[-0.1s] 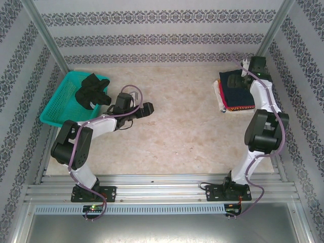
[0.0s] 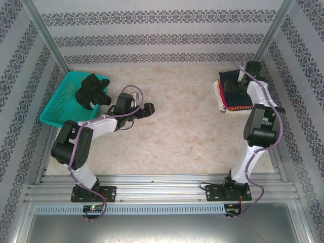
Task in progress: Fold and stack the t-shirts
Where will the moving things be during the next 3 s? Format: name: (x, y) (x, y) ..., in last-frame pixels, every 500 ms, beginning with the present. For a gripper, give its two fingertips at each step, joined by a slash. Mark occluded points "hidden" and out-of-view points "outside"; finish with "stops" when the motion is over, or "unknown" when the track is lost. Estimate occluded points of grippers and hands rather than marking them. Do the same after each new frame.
left gripper: (152, 104)/(154, 111) (142, 107)/(144, 115) (132, 109)/(133, 119) (122, 113)/(123, 124) (116, 118)/(115, 128) stops
right gripper: (225, 81)/(224, 90) (220, 91)/(219, 100) (215, 101)/(214, 111) (209, 110)/(208, 120) (204, 113)/(204, 123) stops

